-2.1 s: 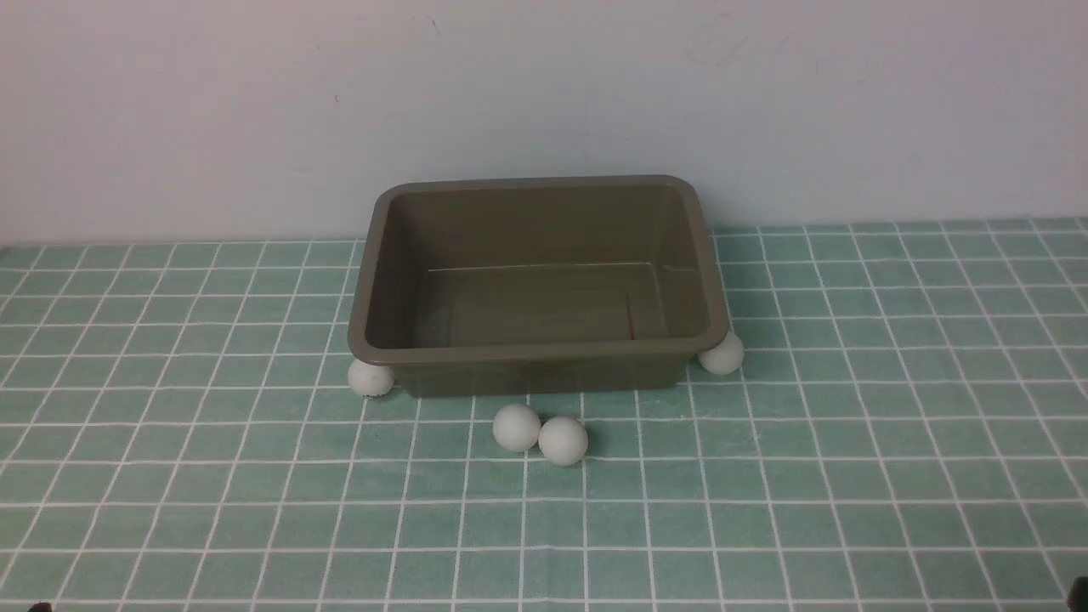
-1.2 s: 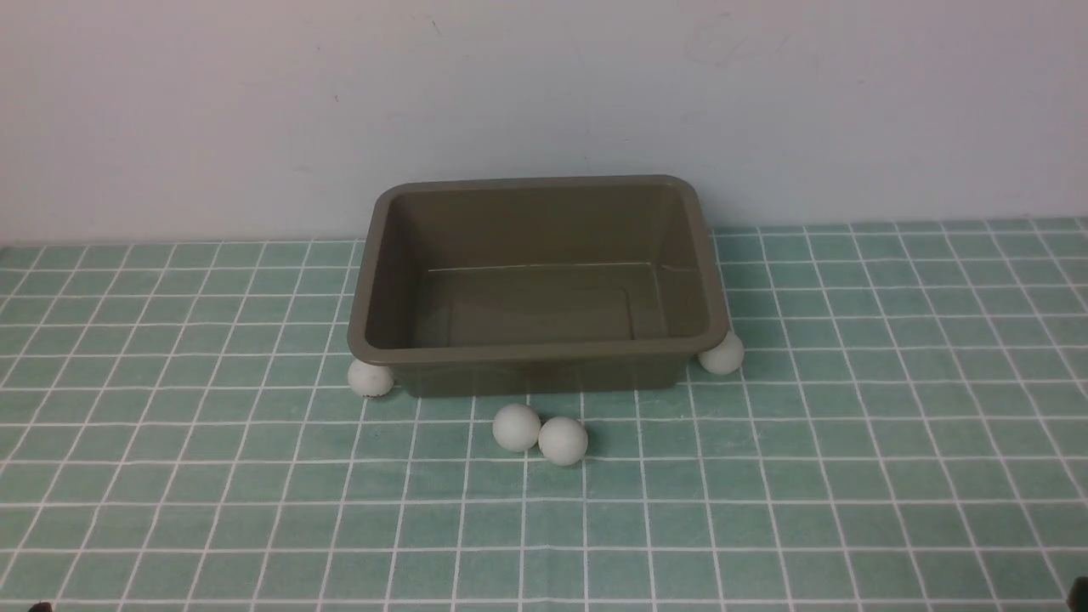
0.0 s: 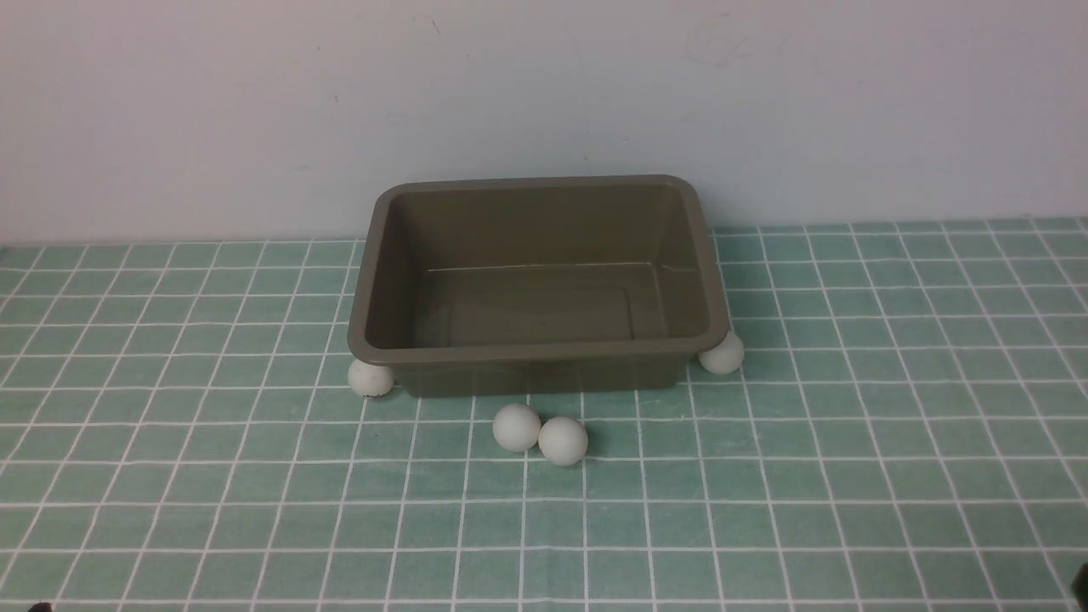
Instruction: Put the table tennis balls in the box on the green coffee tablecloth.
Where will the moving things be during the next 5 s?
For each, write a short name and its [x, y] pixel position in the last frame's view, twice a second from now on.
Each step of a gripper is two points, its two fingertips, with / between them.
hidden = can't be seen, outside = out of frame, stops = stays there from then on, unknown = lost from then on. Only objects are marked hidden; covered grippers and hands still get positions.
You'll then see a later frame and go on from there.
robot's left gripper: outside outside outside outside outside/[29, 554] outside outside/[41, 492] [121, 437]/[195, 452] [151, 455]/[217, 468] [28, 496]/[109, 502] [21, 386]/[103, 396]
robot's right gripper: outside outside outside outside outside outside outside [1080, 529]/outside [979, 421]/[1051, 356] [873, 408]/[924, 350] [837, 308]/[882, 263]

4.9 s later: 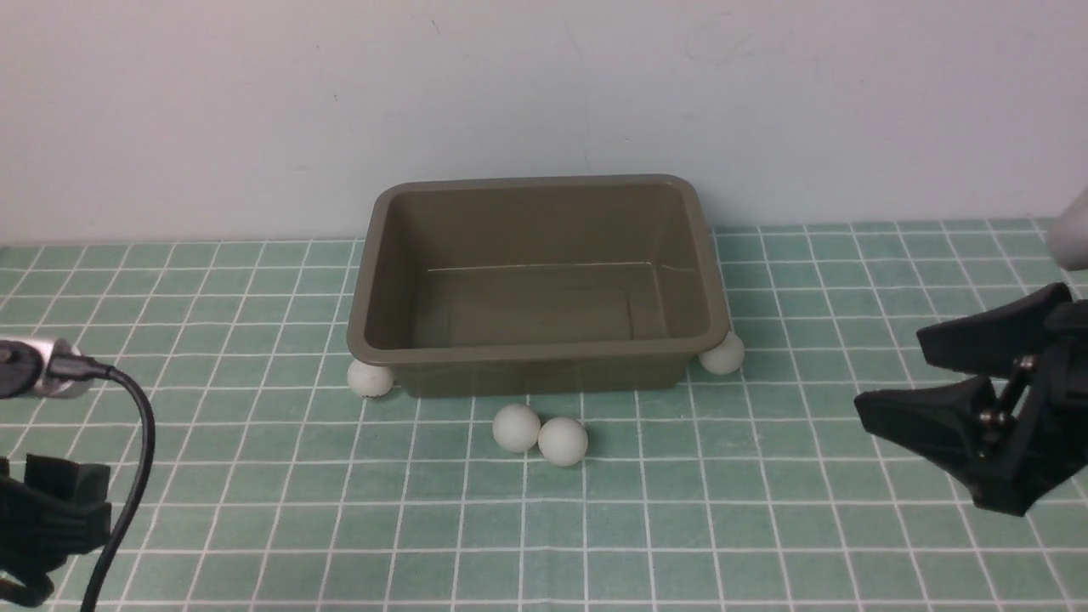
white table tennis ball: [721, 352] [721, 352] [721, 352] [721, 352] [721, 352] [721, 352] [721, 352] hidden [765, 309] [709, 266] [640, 281]
white table tennis ball with logo: [371, 374] [371, 374] [371, 374] [371, 374] [371, 374] [371, 374] [369, 374] [358, 372] [348, 368] stops
robot's left gripper: [14, 385]/[96, 397] [26, 386]/[107, 396] [28, 388]/[109, 399] [28, 388]/[109, 398] [28, 388]/[109, 398] [28, 389]/[109, 399] [28, 389]/[109, 399] [32, 398]/[112, 409] [34, 406]/[114, 416] [34, 406]/[114, 416] [38, 417]/[117, 427]
robot's right gripper: [839, 329]/[885, 279] [802, 309]/[837, 271] [786, 326]/[818, 291] [781, 312]/[814, 278] [779, 300]/[814, 265] [767, 329]/[802, 299] [745, 330]/[778, 302] [704, 347]/[731, 322] [713, 353]/[735, 335] [750, 238]/[775, 222] [636, 256]/[658, 234]

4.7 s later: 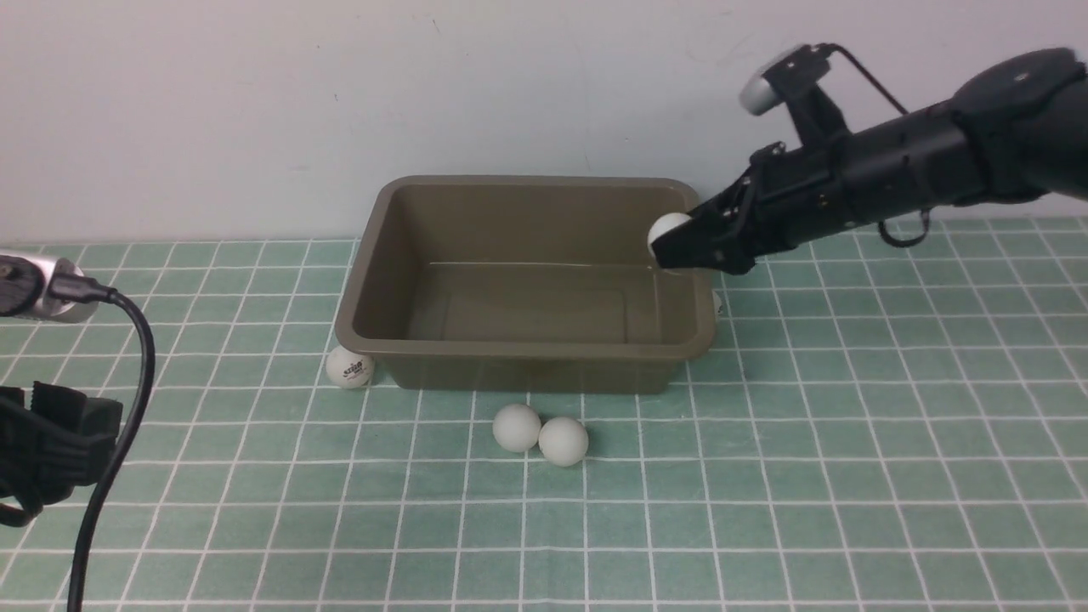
white table tennis ball: [672, 236] [619, 310] [515, 293] [442, 265] [436, 258] stops
white table tennis ball with logo: [700, 304] [700, 304] [700, 304] [700, 304] [700, 304] hidden hidden [752, 211] [672, 265] [637, 307] hidden
robot's left gripper: [34, 406]/[114, 417] [38, 418]/[117, 428] [39, 421]/[118, 432] [39, 421]/[118, 432] [39, 421]/[118, 432] [39, 422]/[118, 432] [42, 430]/[120, 441] [42, 429]/[120, 440] [46, 426]/[125, 436] [119, 422]/[188, 435] [162, 410]/[225, 429]
robot's right gripper: [675, 241]/[696, 222] [639, 247]/[673, 215] [780, 237]/[801, 195] [745, 279]/[755, 240] [718, 306]/[726, 269] [707, 318]/[718, 285] [684, 318]/[697, 288] [708, 220]/[724, 192] [629, 251]/[662, 216] [725, 60]/[775, 4] [597, 379]/[635, 319]

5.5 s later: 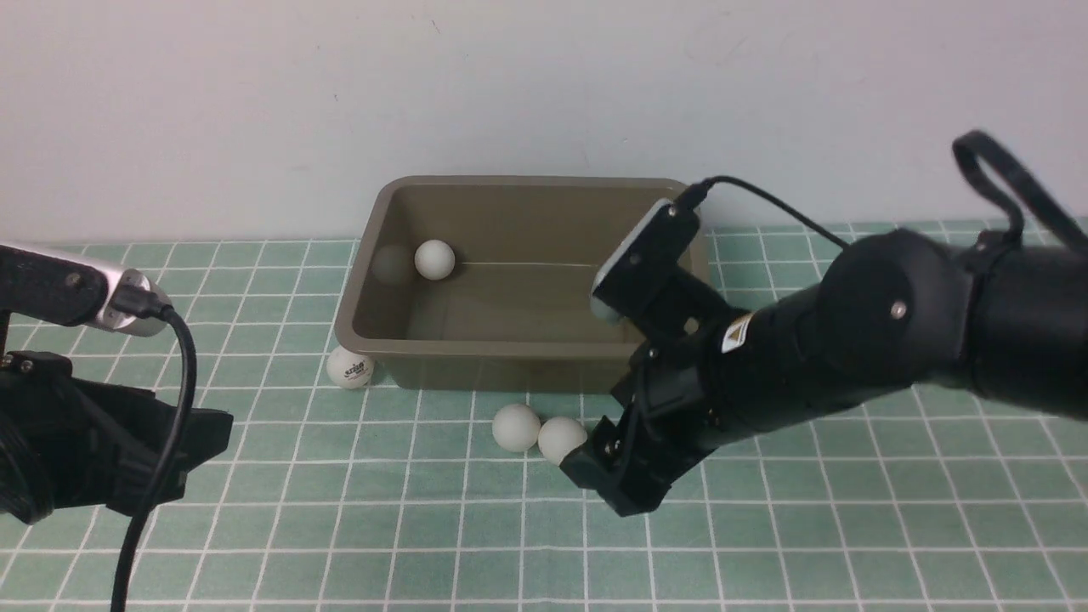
white table tennis ball: [563, 440] [563, 440] [563, 440] [563, 440] hidden hidden hidden hidden [575, 321] [585, 270] [589, 313]
robot's left gripper: [167, 415]/[230, 434] [169, 416]/[231, 436] [169, 416]/[231, 436] [169, 417]/[231, 436] [169, 417]/[231, 436] [169, 418]/[231, 437] [169, 418]/[231, 437] [170, 418]/[231, 437] [173, 416]/[235, 434] [174, 416]/[235, 434] [299, 410]/[349, 443]
robot's right gripper: [553, 469]/[599, 416] [559, 444]/[605, 403] [527, 425]/[577, 392] [529, 436]/[580, 404] [542, 439]/[580, 413] [569, 414]/[601, 395] [568, 405]/[600, 382] [569, 397]/[603, 369] [571, 273]/[605, 253] [571, 262]/[607, 239] [589, 129]/[641, 89]

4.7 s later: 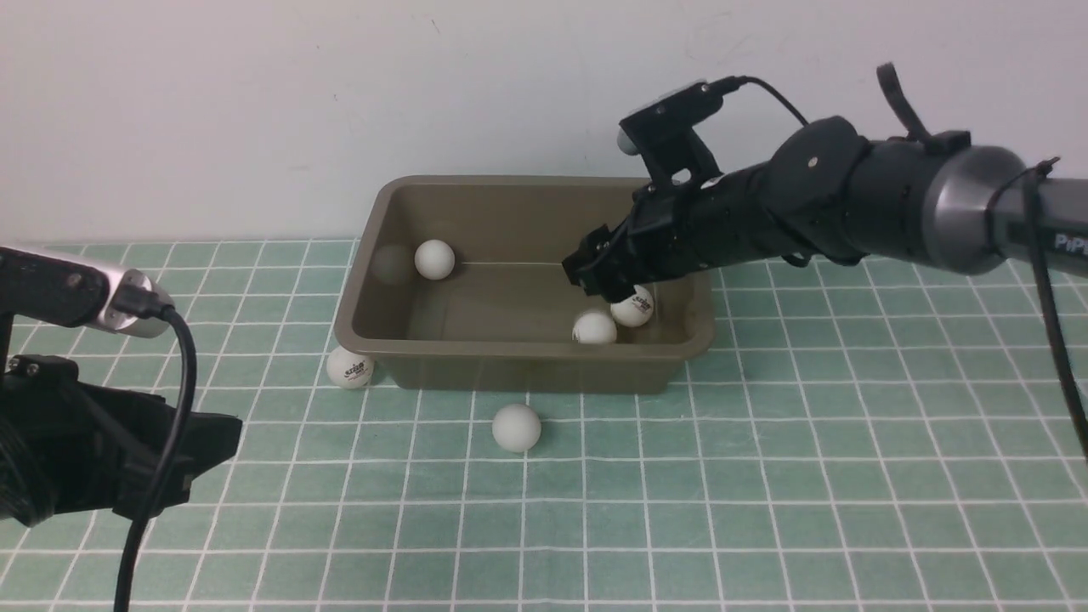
white table tennis ball: [593, 330] [587, 303] [573, 282] [553, 284] [541, 294] [545, 300] [550, 304] stops
robot's left gripper: [186, 421]/[246, 438] [365, 435]/[412, 468] [471, 432]/[509, 464] [492, 457]/[527, 488] [493, 385]/[535, 403] [306, 453]/[354, 468] [335, 331]/[401, 360] [367, 373]/[431, 390] [425, 374]/[483, 405] [454, 390]/[505, 416] [479, 404]/[528, 425]
robot's right gripper: [573, 251]/[626, 218] [596, 86]/[649, 40] [594, 92]/[647, 45] [595, 92]/[647, 45] [596, 93]/[648, 45] [598, 84]/[651, 36] [601, 69]/[656, 22] stops

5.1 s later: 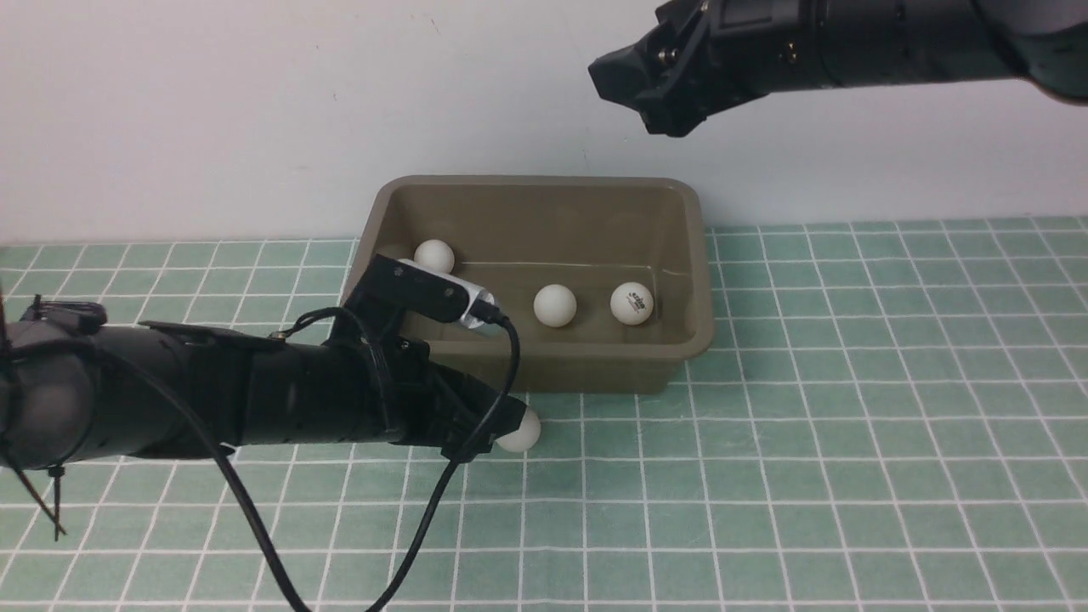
white table tennis ball: [515, 427] [515, 427] hidden hidden [585, 457] [615, 359] hidden [481, 325] [487, 327] [495, 328] [498, 329]
robot's left gripper: [481, 408]/[529, 428] [505, 421]/[552, 441] [507, 415]/[553, 434] [534, 423]/[561, 435] [609, 435]/[630, 447] [628, 311]/[649, 326] [509, 215]/[537, 229] [456, 189]/[504, 221] [351, 54]/[420, 80] [469, 249]/[509, 283] [221, 278]/[274, 309]
robot's right gripper: [603, 64]/[657, 15] [604, 61]/[658, 12] [604, 62]/[658, 11] [609, 45]/outside [611, 37]/outside [611, 37]/outside [611, 38]/outside [608, 40]/outside [606, 45]/outside stops

